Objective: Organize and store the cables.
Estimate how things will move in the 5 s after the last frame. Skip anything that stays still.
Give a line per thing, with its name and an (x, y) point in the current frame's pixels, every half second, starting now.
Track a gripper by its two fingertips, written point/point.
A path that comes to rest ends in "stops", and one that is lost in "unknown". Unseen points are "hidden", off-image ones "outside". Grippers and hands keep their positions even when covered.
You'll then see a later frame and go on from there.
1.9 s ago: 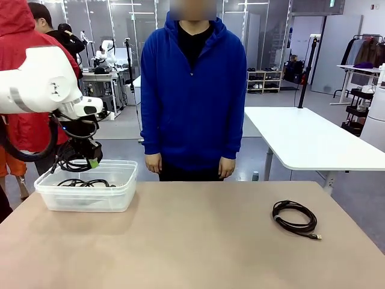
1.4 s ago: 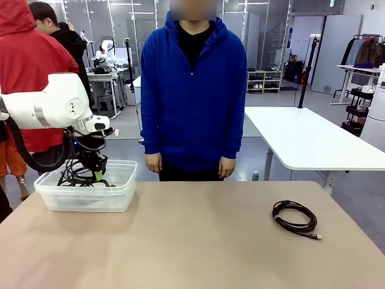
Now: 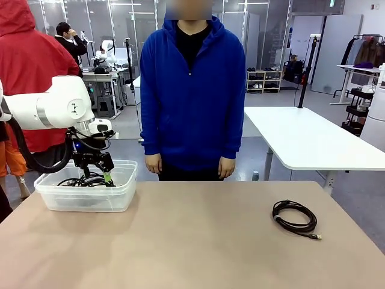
robot's left gripper: (107, 179)/(89, 176) (107, 179)/(89, 176) (104, 175)/(86, 172) (55, 144)/(35, 142) (20, 161)/(2, 167) (2, 173)/(2, 175) stops
robot's right gripper: outside outside outside outside outside outside outside outside (344, 164)/(343, 173) (307, 195)/(292, 203) (307, 205)/(290, 214)

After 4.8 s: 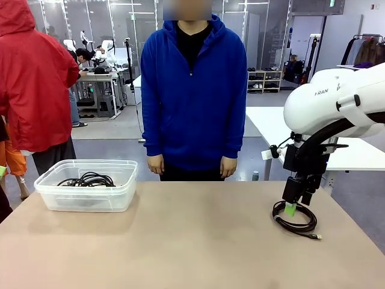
coiled black USB cable: (295, 218) (295, 218) (295, 218) (295, 218) (295, 218) (295, 218) (292, 218) (290, 218) (281, 208) (274, 208) (266, 208)
robot's right gripper: (306, 206)/(290, 215) (307, 204)/(289, 213) (299, 202)/(275, 206) (295, 215)/(271, 217) (288, 216)/(265, 218) (275, 224)/(270, 224) (273, 222)/(273, 222) (274, 221)/(271, 221) (263, 208)/(260, 208) (253, 206)/(250, 206) (254, 208)/(251, 208)

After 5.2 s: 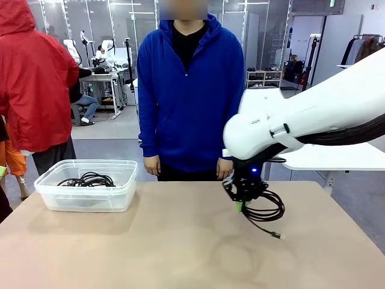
coiled black USB cable: (263, 208) (224, 213) (194, 218) (183, 226) (182, 231) stops
robot's left gripper: (1, 174)/(0, 175) (1, 174)/(0, 175) (1, 174)/(0, 175) (1, 174)/outside (1, 174)/outside (18, 176)/(15, 179) (77, 180)/(63, 181) (134, 204)/(109, 203) (159, 211)/(131, 209) (171, 216)/(143, 213) (175, 221)/(147, 219)
robot's right gripper: (245, 209)/(241, 209) (201, 215)/(197, 215) (173, 219)/(170, 219) (166, 227)/(161, 227) (175, 223)/(148, 224) (190, 206)/(162, 207) (250, 197)/(224, 199) (295, 184)/(276, 193) (344, 183)/(335, 201) (352, 175)/(347, 198) (351, 172)/(346, 196)

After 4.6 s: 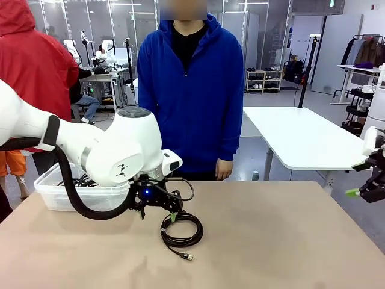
coiled black USB cable: (182, 231) (182, 231) (182, 231) (182, 231) (184, 232) (186, 232) (186, 222) (184, 204) (178, 187) (142, 176) (106, 167)
robot's left gripper: (173, 218)/(145, 215) (175, 220)/(147, 218) (176, 224)/(149, 221) (171, 232)/(158, 232) (168, 234)/(165, 234) (168, 233)/(165, 233) (173, 206)/(170, 206) (172, 185)/(169, 185) (161, 178)/(158, 178) (131, 167)/(128, 167) (84, 157)/(82, 156)

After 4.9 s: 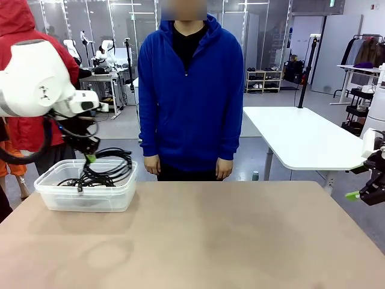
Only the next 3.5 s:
coiled black USB cable: (107, 167) (103, 167) (98, 166) (94, 165) (92, 179) stops
robot's left gripper: (92, 159)/(89, 158) (77, 154)/(75, 153) (82, 156)/(80, 155) (83, 158)/(76, 155) (87, 157)/(75, 153) (91, 153)/(73, 148) stops

